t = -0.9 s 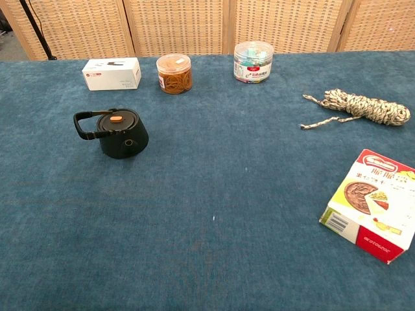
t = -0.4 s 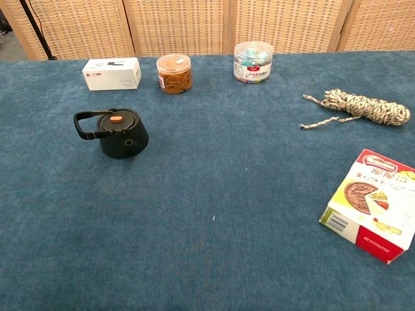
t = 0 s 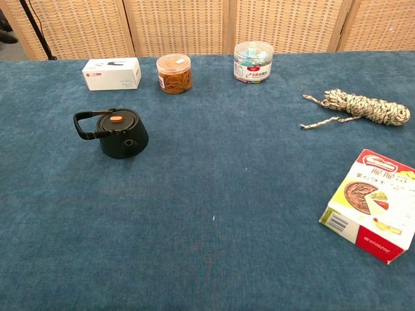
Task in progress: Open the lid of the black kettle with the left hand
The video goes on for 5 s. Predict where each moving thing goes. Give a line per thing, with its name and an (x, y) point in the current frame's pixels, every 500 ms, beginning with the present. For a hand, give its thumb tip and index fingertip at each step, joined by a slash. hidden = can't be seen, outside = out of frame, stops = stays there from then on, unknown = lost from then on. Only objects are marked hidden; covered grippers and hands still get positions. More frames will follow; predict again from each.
black kettle lid with orange knob: (117, 121) (117, 121) (117, 121) (117, 121) (117, 121) (118, 121) (118, 117) (104, 98) (84, 103) (79, 122) (82, 132)
left robot hand: (17, 41)/(5, 18) (63, 86)/(83, 64) (92, 105)/(107, 91) (107, 115)/(114, 107) (110, 119)/(117, 111) (112, 122)/(118, 114) (113, 118)/(118, 109) (99, 98)/(104, 90) (78, 103)/(83, 96) (72, 122)/(83, 101) (50, 127)/(68, 82)

